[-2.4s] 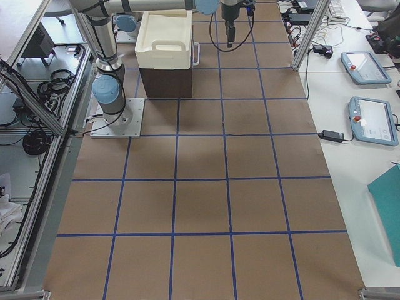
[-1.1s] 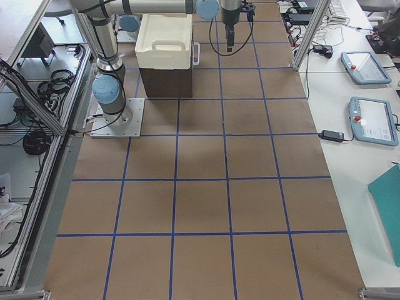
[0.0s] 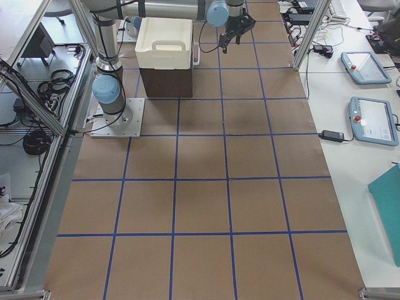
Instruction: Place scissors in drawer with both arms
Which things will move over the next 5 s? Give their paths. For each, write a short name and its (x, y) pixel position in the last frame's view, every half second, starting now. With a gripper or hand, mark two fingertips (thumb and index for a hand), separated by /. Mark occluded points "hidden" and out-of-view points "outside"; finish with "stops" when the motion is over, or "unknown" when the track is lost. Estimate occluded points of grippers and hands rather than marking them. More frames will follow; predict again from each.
human hand: outside outside (377, 15)/(372, 14) (372, 18)/(368, 15) stops
robot's left gripper: outside/(208, 2) (204, 1)/(205, 7) (201, 8)/(202, 14) (200, 8)/(200, 14) (200, 10)/(200, 14) (200, 11)/(200, 14) (201, 11)/(201, 13) (204, 5)/(204, 7) outside outside outside
robot's right gripper: (237, 45)/(225, 53) (229, 49)/(215, 52) (222, 51)/(207, 51) (217, 52)/(202, 50) (215, 53)/(200, 50) (213, 54)/(199, 50) (211, 55)/(197, 51) (211, 56)/(197, 52) (210, 57)/(196, 53) stops

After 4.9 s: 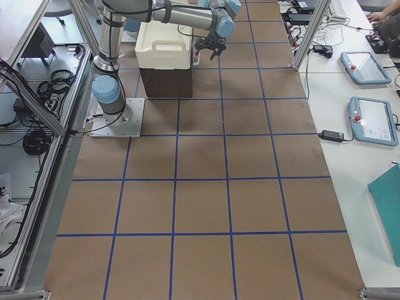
wooden drawer with white handle: (179, 56) (181, 56) (182, 56) (186, 56) (190, 56) (194, 56) (198, 56) (201, 56) (204, 56) stops
robot's right gripper: (210, 60)/(196, 55) (209, 61)/(195, 57) (213, 60)/(199, 57) (217, 59)/(203, 57) (222, 57)/(208, 57) (225, 56)/(212, 56) (229, 55)/(215, 56) (233, 55)/(219, 56) (235, 54)/(221, 56) (238, 55)/(225, 57) (240, 55)/(227, 57)

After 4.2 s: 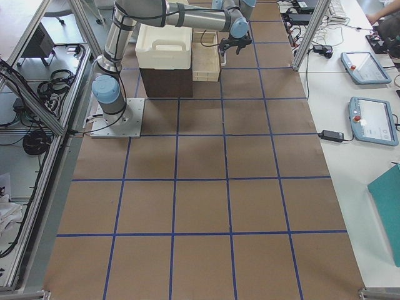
robot's left gripper: outside outside outside outside outside outside (216, 4)/(212, 4) (217, 27)/(213, 27) (213, 43)/(209, 42) (209, 50)/(205, 49) (208, 52)/(204, 52)
robot's right gripper: (236, 54)/(223, 56) (239, 56)/(226, 58) (241, 55)/(227, 57) (241, 55)/(228, 58) (241, 52)/(228, 55) (242, 44)/(230, 49) (244, 43)/(239, 53) (244, 48)/(243, 60) (239, 49)/(239, 61) (238, 49)/(241, 61) (239, 51)/(242, 63)

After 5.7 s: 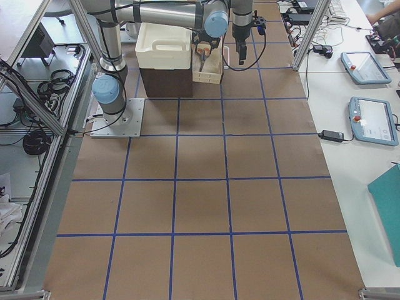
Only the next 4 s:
robot's left gripper: (209, 53)/(197, 51) (217, 40)/(202, 39) (223, 15)/(210, 19) outside outside outside outside stops
robot's right gripper: (239, 52)/(241, 64) (238, 52)/(240, 65) (237, 46)/(239, 59) (235, 46)/(237, 59) (234, 48)/(236, 60) (233, 47)/(235, 60) (232, 45)/(235, 57) (226, 39)/(228, 51) (224, 40)/(227, 52)

